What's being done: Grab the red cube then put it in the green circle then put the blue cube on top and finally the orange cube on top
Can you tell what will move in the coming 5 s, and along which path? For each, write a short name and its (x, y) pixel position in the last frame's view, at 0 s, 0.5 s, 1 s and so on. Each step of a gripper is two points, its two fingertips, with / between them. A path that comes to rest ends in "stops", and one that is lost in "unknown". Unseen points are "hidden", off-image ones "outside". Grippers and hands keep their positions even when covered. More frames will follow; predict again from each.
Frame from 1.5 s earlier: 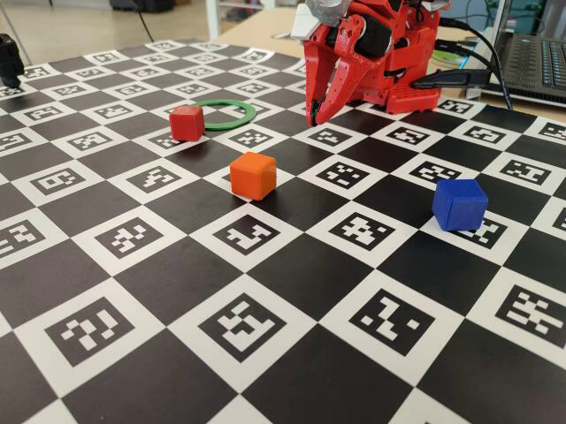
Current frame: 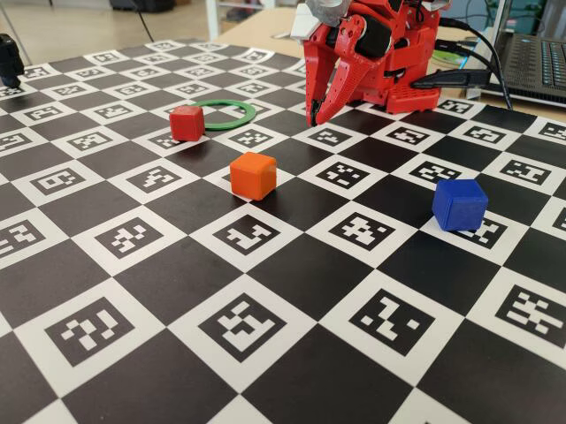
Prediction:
red robot gripper: (317, 124)/(311, 125) outside outside outside (168, 58)/(225, 48) (149, 121)/(214, 107) (142, 127)/(205, 113) (157, 134)/(204, 117) (164, 136)/(201, 117) (166, 138)/(195, 118) (172, 140)/(191, 119)

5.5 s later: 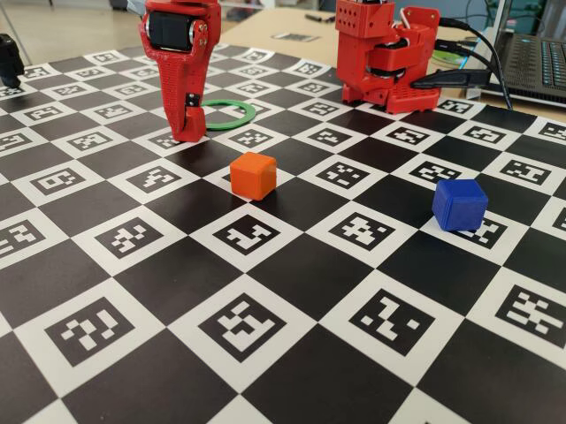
red cube: (189, 124) (200, 75) (211, 42) (223, 79) (216, 94) (217, 98) stops
red robot gripper: (179, 140)/(194, 119) (184, 83)/(208, 67) (194, 44)/(224, 35) (208, 82)/(235, 73) (201, 97)/(226, 87) (202, 102)/(227, 91) (203, 106)/(228, 95) (187, 95)/(233, 86) (187, 43)/(247, 42) (300, 57)/(356, 53) (436, 136)/(458, 107)

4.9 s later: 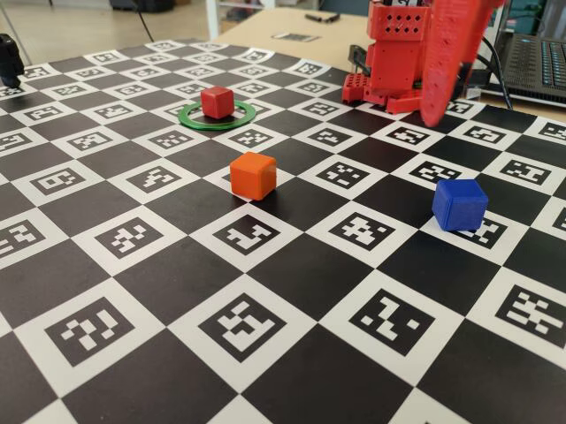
blue cube: (460, 205) (460, 205) (460, 205) (460, 205) (460, 205) (459, 205) (452, 195) (333, 112) (217, 38) (199, 33) (210, 49)
red robot gripper: (431, 126)/(455, 99) (460, 176)/(471, 138) (449, 222)/(471, 179) (445, 237)/(460, 189) (470, 245)/(455, 194) (471, 237)/(455, 197) (462, 220)/(449, 188) (329, 130)/(341, 106) (201, 49)/(233, 35) (182, 42)/(212, 32) (197, 58)/(224, 48)

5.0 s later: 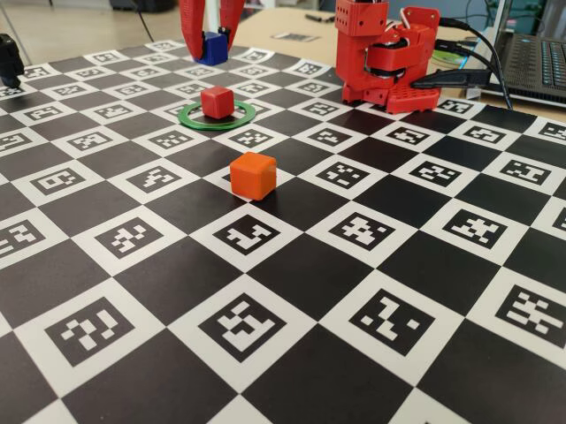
blue cube: (210, 49) (216, 71) (217, 75) stops
red robot gripper: (197, 58)/(224, 48) (203, 81)/(227, 69) (205, 84)/(229, 73) outside outside outside outside (221, 126)/(285, 101) (215, 166)/(275, 141) (215, 192)/(270, 165) (229, 193)/(270, 165)

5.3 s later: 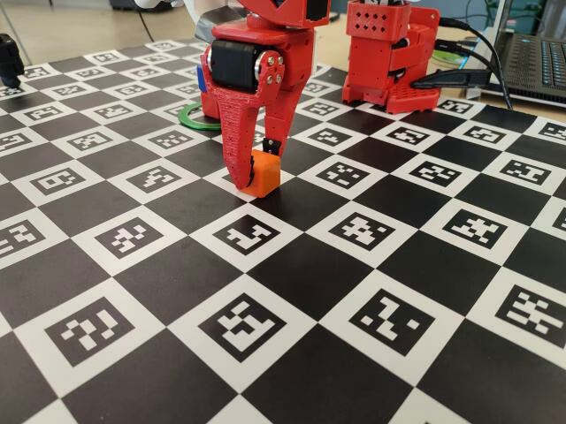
orange cube: (258, 173) (226, 96) (200, 28) (199, 4) (208, 19) (211, 41) (210, 49) stops
red robot gripper: (242, 188)/(271, 165) (209, 107)/(241, 89) (182, 35)/(216, 23) (182, 9)/(214, 2) (193, 24)/(221, 13) (197, 47)/(223, 36) (196, 55)/(221, 43) (181, 40)/(219, 32) (167, 24)/(217, 22) outside (278, 83)/(273, 81)

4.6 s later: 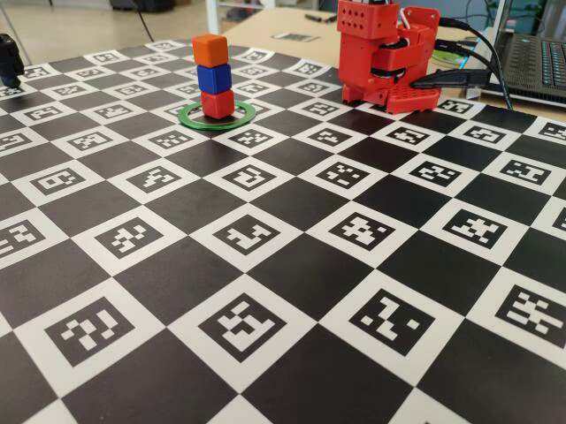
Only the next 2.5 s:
red robot gripper: outside (278, 83)/(273, 81) (298, 130)/(294, 130) (303, 127)/(298, 128) (309, 125)/(303, 125) (313, 123)/(307, 124)

